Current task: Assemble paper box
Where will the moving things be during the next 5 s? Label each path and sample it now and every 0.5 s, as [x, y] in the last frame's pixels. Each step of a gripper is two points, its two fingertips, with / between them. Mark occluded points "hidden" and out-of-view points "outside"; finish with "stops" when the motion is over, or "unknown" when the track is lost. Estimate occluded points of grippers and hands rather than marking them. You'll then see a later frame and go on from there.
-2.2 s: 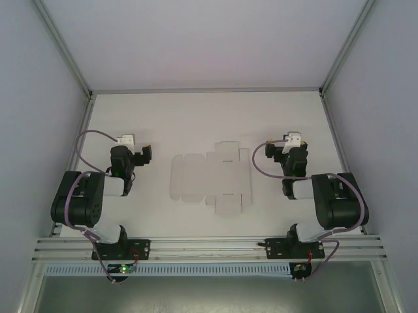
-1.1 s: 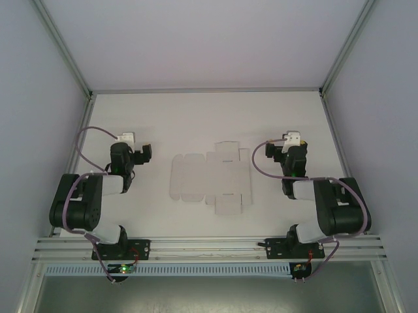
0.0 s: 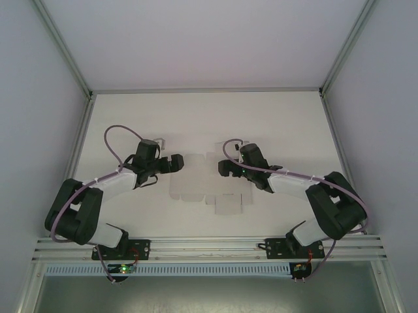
white paper box: [214, 178] [214, 177] [212, 175] [212, 163] [210, 151] [208, 143] [206, 145] [205, 145] [205, 146] [204, 146] [204, 150]
robot's left gripper: [162, 163]/[181, 160] [171, 167]/[188, 164] [183, 168]/[191, 166] [186, 155]/[186, 155] [175, 145]/[176, 145] [171, 144]/[171, 144] [170, 146]/[170, 146] [167, 147]/[167, 148] stops
robot's right gripper: [221, 163]/[241, 161] [222, 166]/[241, 165] [222, 165]/[241, 165] [229, 157]/[248, 156] [253, 155]/[267, 155] [246, 155]/[251, 154] [245, 155]/[248, 153] [244, 157]/[245, 156] [239, 162]/[241, 160] [239, 154]/[240, 153] [241, 154]/[241, 154]

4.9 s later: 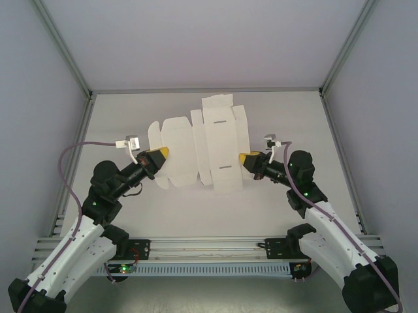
white paper box: [204, 147] [201, 160] [201, 182] [201, 186] [199, 188] [198, 188] [195, 187] [194, 185] [193, 179] [195, 183] [196, 181]
robot's left gripper: [166, 149]/[167, 149] [165, 157]/[169, 156] [142, 171]/[161, 164] [154, 161]/[173, 155] [160, 163]/[180, 159] [164, 167]/[182, 163] [169, 167]/[187, 161] [165, 166]/[181, 154] [162, 166]/[183, 162] [168, 162]/[183, 161] [179, 162]/[181, 162]
robot's right gripper: [241, 154]/[242, 153] [234, 157]/[234, 157] [226, 168]/[226, 168] [220, 163]/[220, 163] [217, 164]/[217, 164] [217, 164]/[217, 164] [216, 165]/[217, 165] [215, 167]/[215, 166] [224, 159]/[224, 159] [226, 163]/[226, 163] [227, 162]/[227, 162]

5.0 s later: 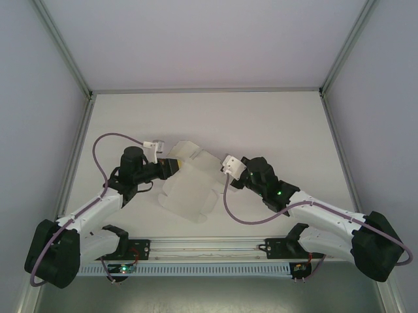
white paper box: [196, 181] [198, 182] [198, 184] [200, 187] [202, 190] [200, 189] [202, 188] stops
robot's left gripper: [179, 162]/[181, 162] [181, 166]/[181, 166] [182, 171]/[182, 171] [191, 178]/[191, 178] [195, 180]/[195, 180] [189, 177]/[198, 184] [167, 168]/[191, 177] [142, 162]/[165, 157] [142, 163]/[163, 155] [145, 165]/[166, 158] [157, 164]/[176, 160]
robot's right gripper: [227, 162]/[227, 162] [228, 162]/[228, 161] [222, 165]/[222, 165] [222, 164]/[222, 164] [223, 166]/[223, 166] [218, 161]/[218, 161] [221, 164]/[221, 164] [219, 165]/[219, 165] stops

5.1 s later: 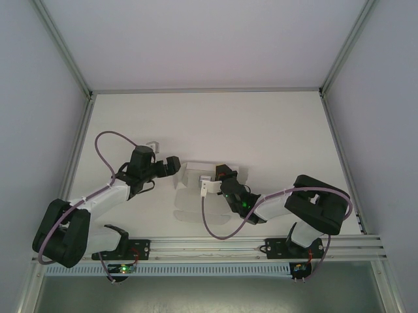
robot's left gripper: [159, 165]/[178, 162] [167, 168]/[184, 166] [156, 170]/[172, 166] [155, 183]/[169, 179] [172, 178]/[185, 180] [181, 177]/[190, 180] [179, 173]/[189, 177] [182, 172]/[189, 174] [183, 171]/[185, 171] [178, 170]/[179, 170] [173, 170]/[182, 170]
robot's right gripper: [217, 165]/[217, 165] [217, 165]/[217, 165] [217, 166]/[217, 165] [217, 166]/[217, 166] [217, 166]/[217, 166] [217, 166]/[217, 166] [216, 168]/[216, 168] [216, 168]/[216, 168] [214, 167]/[214, 167] stops

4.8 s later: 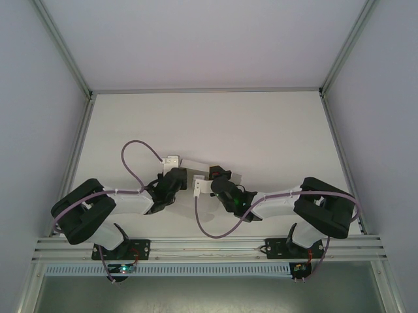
white paper box: [197, 188] [198, 188] [199, 187] [201, 187] [201, 185] [196, 180] [190, 182] [188, 185] [184, 190] [180, 195] [183, 196]
robot's left gripper: [174, 169]/[182, 169] [173, 169]/[182, 170] [177, 167]/[183, 168] [181, 166]/[182, 166] [185, 165]/[186, 165] [175, 161]/[176, 161] [168, 166]/[169, 166] [169, 168]/[170, 168] [166, 171]/[167, 171] [164, 175]/[166, 175] [166, 177]/[167, 177]
robot's right gripper: [211, 167]/[211, 167] [211, 168]/[211, 168] [212, 167]/[212, 167] [212, 166]/[212, 166] [217, 166]/[217, 166] [211, 177]/[221, 154] [227, 158]/[251, 139] [218, 159]/[238, 140] [210, 169]/[225, 148] [207, 177]/[219, 154] [208, 180]/[218, 157]

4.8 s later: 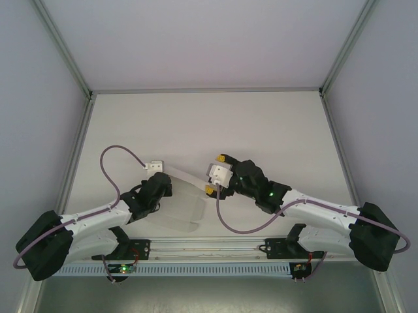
white paper box: [179, 197] [188, 194] [196, 190] [195, 192] [193, 190] [192, 188] [191, 186] stops
robot's left gripper: [165, 177]/[166, 177] [173, 173]/[174, 173] [176, 176]/[177, 176] [177, 176]/[178, 176] [174, 173]/[175, 173] [176, 173]/[177, 173] [172, 169]/[173, 169] stops
robot's right gripper: [206, 184]/[215, 160] [221, 161]/[240, 142] [229, 159]/[246, 143] [221, 163]/[233, 147] [219, 168]/[231, 148] [203, 171]/[217, 152] [226, 169]/[247, 155] [230, 175]/[250, 165] [218, 166]/[238, 153] [208, 170]/[227, 157] [211, 166]/[232, 154]

